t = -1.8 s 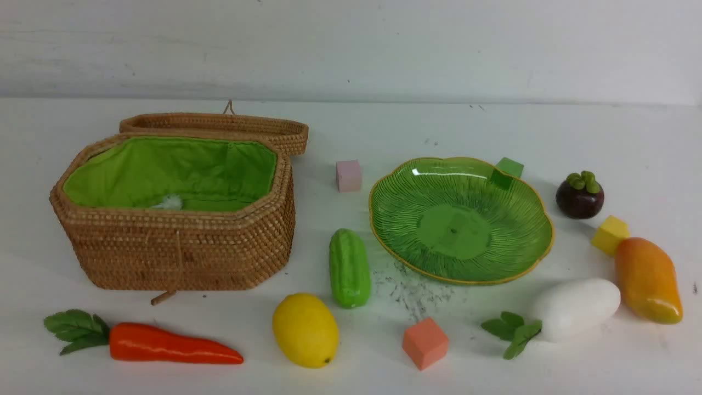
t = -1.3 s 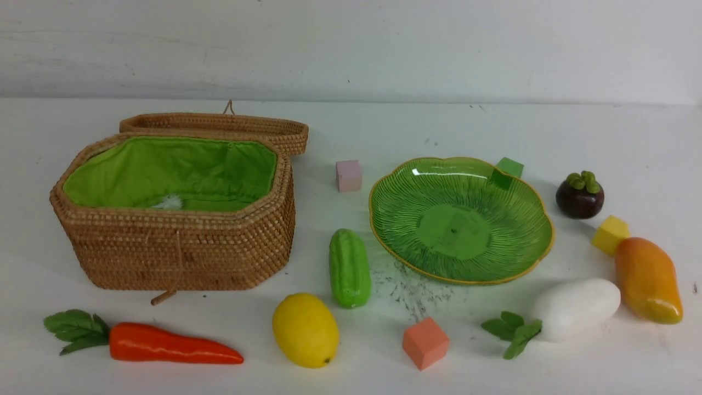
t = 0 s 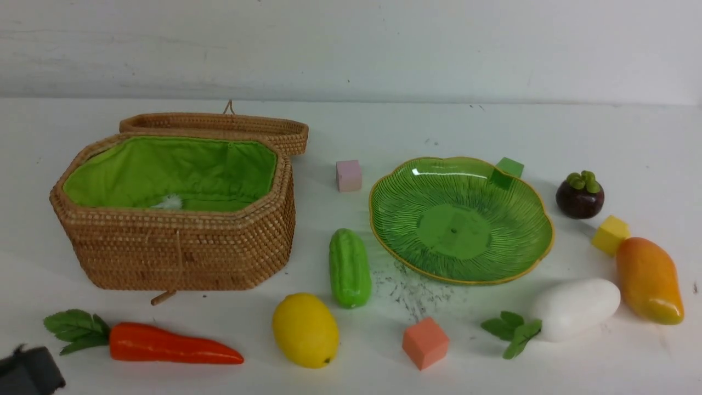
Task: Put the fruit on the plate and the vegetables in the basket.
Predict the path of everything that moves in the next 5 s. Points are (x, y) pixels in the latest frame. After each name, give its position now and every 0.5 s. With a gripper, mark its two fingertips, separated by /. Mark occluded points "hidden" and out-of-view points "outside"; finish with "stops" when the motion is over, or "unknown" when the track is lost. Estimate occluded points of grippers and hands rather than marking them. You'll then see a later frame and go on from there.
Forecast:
orange carrot with green leaves: (146, 340) (146, 340) (146, 340) (146, 340) (146, 340) (134, 359) (118, 359) hidden hidden hidden hidden
robot's left gripper: (45, 364)/(45, 364) (131, 373)/(131, 373) (98, 377)/(98, 377) (166, 369)/(167, 371) (194, 323)/(200, 378) (192, 351)/(194, 384) (179, 338)/(182, 363) (135, 152)/(142, 180) (193, 146)/(199, 169) (185, 119)/(205, 169) (263, 277)/(274, 282)

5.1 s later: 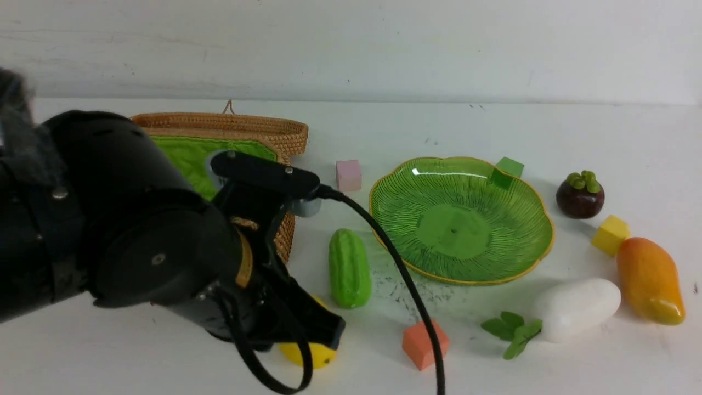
yellow lemon: (305, 330) (305, 330) (307, 338) (305, 339) (292, 359) (292, 364) (363, 250) (451, 187) (464, 200) (460, 205) (464, 207)
robot's left gripper: (273, 315)/(281, 318) (280, 312)/(347, 317) (286, 318)/(343, 322) (285, 325)/(340, 330) (272, 336)/(329, 340) (274, 345)/(328, 353) (336, 229)/(393, 244) (437, 159)/(484, 172) (439, 163)/(491, 180) (401, 191)/(401, 191) (358, 279)/(363, 280)

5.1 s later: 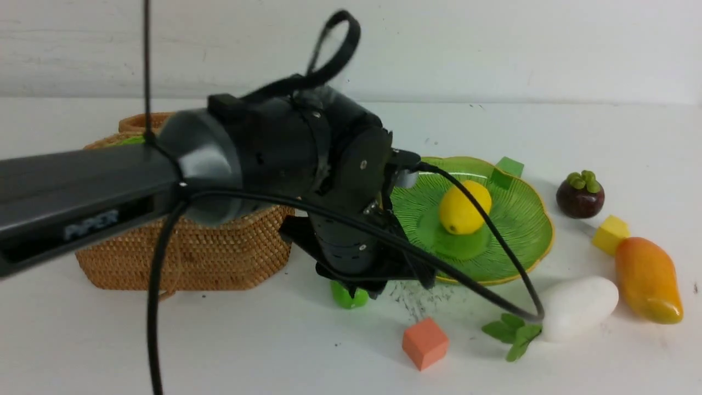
green cucumber: (350, 268) (350, 268) (349, 264) (345, 235) (307, 219) (247, 210) (187, 201) (179, 204) stops
white radish with green leaves: (558, 315) (563, 318) (563, 318) (563, 318) (563, 318) (563, 318) (563, 318) (563, 318) (563, 318) (563, 318) (575, 332)
robot's left gripper: (362, 280)/(379, 285) (341, 269)/(385, 278) (343, 275)/(381, 284) (335, 261)/(376, 268) (255, 128)/(292, 164) (144, 126)/(159, 167) (126, 108)/(153, 162) (198, 80)/(198, 80) (101, 316)/(101, 316) (74, 341)/(74, 341) (94, 327)/(94, 327)
robot's right gripper: outside outside outside outside outside outside outside outside (608, 286)/(633, 280) (588, 286)/(631, 300) (552, 303)/(607, 325)

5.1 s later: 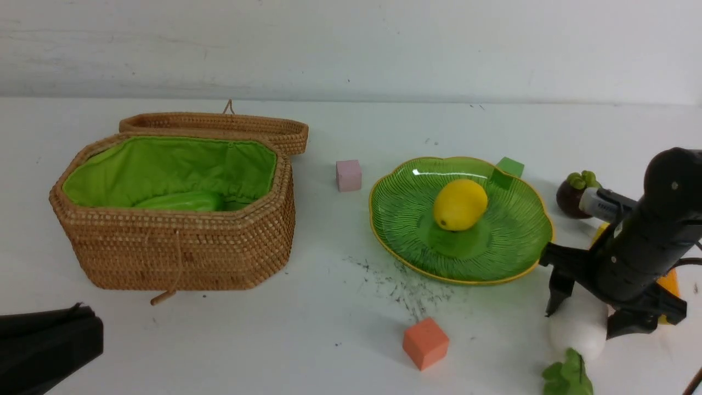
white radish with green leaves: (577, 335) (590, 349) (299, 133) (194, 150) (174, 192) (165, 192) stops
orange mango: (648, 280) (648, 280) (648, 280) hidden (648, 280) (648, 280) (648, 280) (647, 279) (646, 279) (648, 270) (611, 213)
robot's left gripper: (94, 327)/(94, 327) (100, 349)/(100, 349) outside outside outside (93, 309)/(93, 309) (136, 337)/(136, 337) (131, 309)/(131, 309) (126, 288)/(126, 288) (124, 285)/(124, 285) (120, 272)/(120, 273)
robot's right gripper: (550, 311)/(602, 332) (555, 334)/(607, 349) (278, 116)/(325, 100) (154, 132)/(190, 97) (202, 115)/(236, 82) (516, 61)/(517, 61) (671, 247)/outside (620, 277)/(676, 288) (612, 289)/(662, 298) (617, 297)/(669, 305) (553, 197)/(600, 203)

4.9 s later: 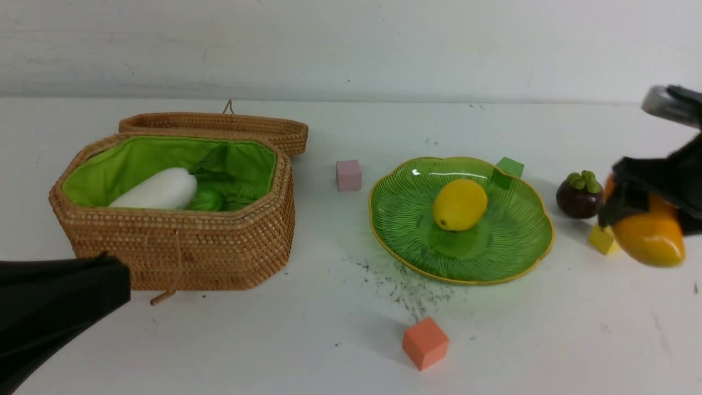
yellow lemon: (460, 205) (460, 205) (452, 195) stops
orange mango: (644, 219) (478, 187) (483, 230) (456, 230) (450, 228) (452, 225) (452, 225) (452, 225) (446, 226) stops
dark purple mangosteen: (580, 195) (580, 195) (580, 195) (580, 195) (580, 195) (583, 196) (563, 191) (537, 184) (509, 210) (501, 206) (501, 206)
robot's left gripper: (122, 279)/(123, 279) (117, 264)/(118, 265) (121, 276)/(122, 278) (117, 266)/(119, 267) (108, 215)/(110, 217) (117, 234)/(119, 236) (124, 246)/(126, 248) (127, 255)/(129, 257) (130, 260)/(131, 262) (38, 277)/(38, 277) (38, 365)/(38, 365)
robot's right gripper: (605, 223)/(657, 235) (446, 198)/(487, 192) (456, 201)/(503, 198) (550, 144)/(562, 144) (578, 174)/(616, 178) (556, 196)/(600, 200) (558, 199)/(598, 202) (511, 173)/(552, 178) (495, 180)/(541, 182) (609, 156)/(614, 156) outside

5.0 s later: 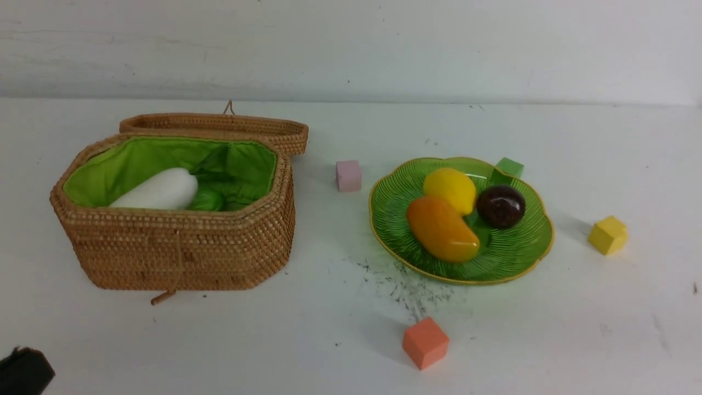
robot's left gripper: (38, 365)/(38, 365) outside outside outside outside outside outside (40, 367)/(46, 368) outside stops

